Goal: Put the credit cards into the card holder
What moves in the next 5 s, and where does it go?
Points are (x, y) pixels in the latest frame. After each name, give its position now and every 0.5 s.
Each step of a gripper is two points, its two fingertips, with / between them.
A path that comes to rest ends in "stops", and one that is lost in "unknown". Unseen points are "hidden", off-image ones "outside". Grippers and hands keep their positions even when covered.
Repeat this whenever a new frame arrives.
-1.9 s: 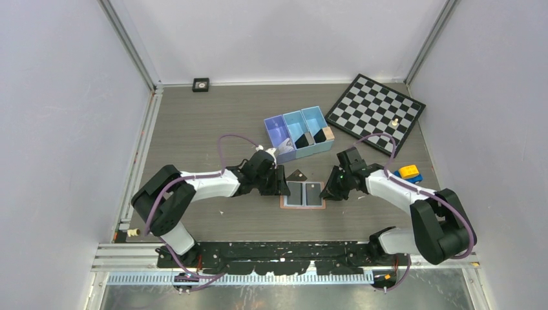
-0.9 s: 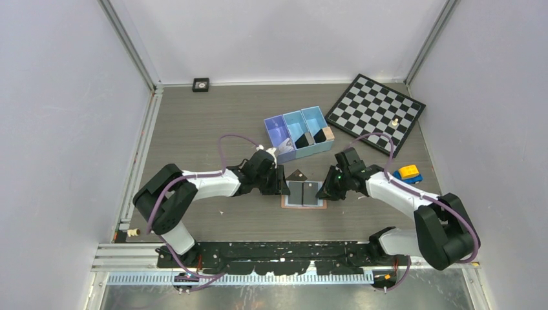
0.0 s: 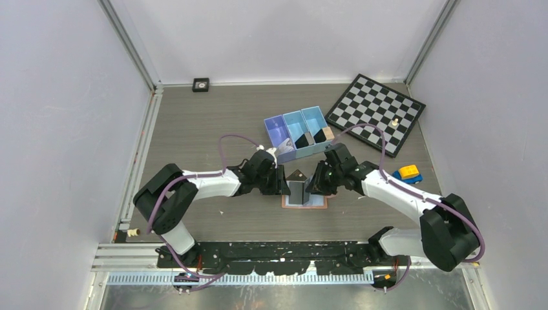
robot's left gripper: (282, 193)/(290, 193) (273, 193)/(284, 193) (260, 190)/(273, 189) (259, 190)/(272, 188) (256, 188)/(270, 187) (233, 157)/(254, 158) (222, 164)/(245, 167) stops
robot's right gripper: (307, 190)/(310, 192) (302, 188)/(311, 191) (303, 187)/(313, 190) (295, 188)/(305, 190) (312, 185)/(324, 188) (318, 153)/(334, 155) (324, 131)/(341, 131) (324, 135)/(340, 134) (321, 139)/(337, 138) (324, 138)/(340, 137) (329, 134)/(342, 133)

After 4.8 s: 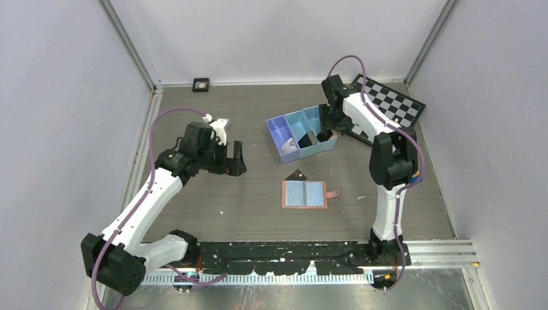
black credit card: (325, 136) (326, 135) (328, 131) (316, 134) (292, 179) (283, 201) (282, 199) (281, 182) (284, 178) (290, 177) (299, 184)
robot's left gripper: (223, 165)/(246, 169) (223, 166)/(246, 169) (223, 166)/(246, 170) (232, 169)/(252, 175) (259, 181)/(271, 192) (276, 199)/(277, 202) (279, 203)/(279, 203) (278, 184)/(278, 184) (282, 179)/(283, 179) (277, 183)/(284, 185) (277, 202)/(289, 203)
robot's right gripper: (328, 135)/(342, 134) (331, 133)/(338, 133) (333, 129)/(333, 129) (323, 125)/(323, 125) (297, 186)/(297, 186) (289, 198)/(289, 198) (291, 188)/(295, 186) (296, 170)/(301, 169) (288, 172)/(292, 173) (294, 169)/(294, 169) (314, 187)/(314, 187)

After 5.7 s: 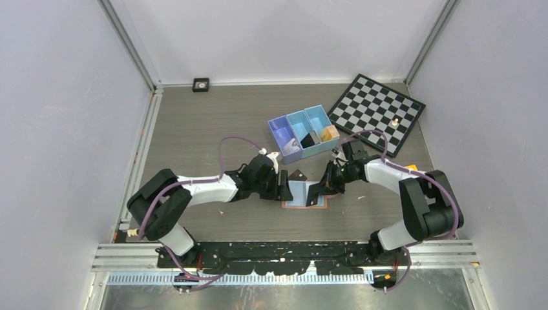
black credit card: (313, 194) (312, 193) (309, 190) (308, 189) (309, 190) (307, 192) (305, 194) stops
robot's left gripper: (279, 197)/(292, 198) (278, 193)/(288, 195) (277, 192)/(287, 194) (277, 192)/(286, 194) (277, 192)/(286, 194) (277, 192)/(284, 194) (277, 193)/(280, 194) stops
robot's right gripper: (314, 193)/(314, 193) (311, 191)/(311, 191) (310, 189)/(310, 189) (309, 187)/(309, 187) (310, 189)/(310, 189) (308, 191)/(308, 191) (306, 193)/(306, 193) stops

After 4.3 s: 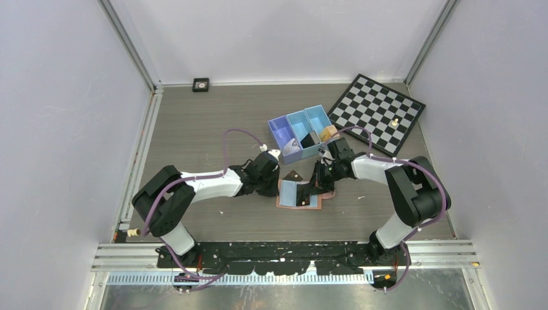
black credit card: (303, 195) (301, 194) (300, 194) (295, 189) (295, 188) (291, 188) (294, 190) (294, 190) (290, 189) stops
robot's right gripper: (305, 194)/(305, 194) (303, 193)/(303, 193) (301, 192)/(301, 192) (297, 187)/(297, 187) (297, 188)/(297, 188) (293, 188)/(293, 188) (296, 188)/(300, 190) (298, 192)/(305, 194) (291, 192)/(297, 194) (289, 193)/(295, 193) (286, 181)/(295, 182)

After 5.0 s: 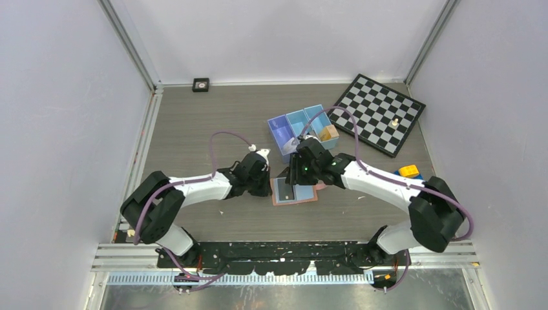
brown card holder: (295, 190) (295, 190) (295, 190) (301, 188) (301, 190) (297, 194) (296, 194) (296, 194) (296, 195) (293, 196) (310, 194)
black credit card: (286, 189) (286, 189) (286, 189) (295, 188) (300, 190) hidden hidden hidden hidden hidden hidden
robot's left gripper: (271, 192)/(271, 192) (268, 193)/(269, 193) (265, 190)/(270, 190) (244, 179)/(265, 179) (237, 177)/(258, 179) (242, 185)/(262, 183) (261, 187)/(279, 185) (277, 185)/(292, 183) (282, 189)/(288, 189) (281, 194)/(282, 194) (277, 193)/(281, 193)
robot's right gripper: (287, 181)/(297, 181) (323, 179)/(335, 182) (324, 182)/(330, 184) (331, 177)/(331, 177) (301, 182)/(301, 182) (271, 189)/(283, 188) (314, 178)/(325, 182) (307, 185)/(315, 189) (303, 186)/(310, 191) (291, 185)/(297, 190) (291, 188)/(293, 189)

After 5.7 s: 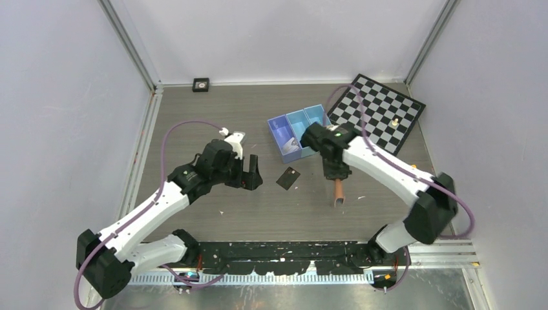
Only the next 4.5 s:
brown card holder: (339, 190) (305, 204) stops
robot's left gripper: (241, 176)/(262, 181) (232, 189)/(254, 193) (251, 198)/(270, 200) (277, 199)/(294, 200) (284, 199)/(300, 200) (286, 199)/(301, 201) (290, 201)/(299, 203) stops
robot's right gripper: (337, 178)/(341, 178) (297, 191)/(311, 188) (320, 186)/(334, 187) (321, 199)/(328, 201) (321, 202)/(326, 203) (322, 204)/(324, 204) (322, 203)/(322, 203) (310, 198)/(310, 198) (306, 199)/(306, 199) (306, 201)/(306, 201)

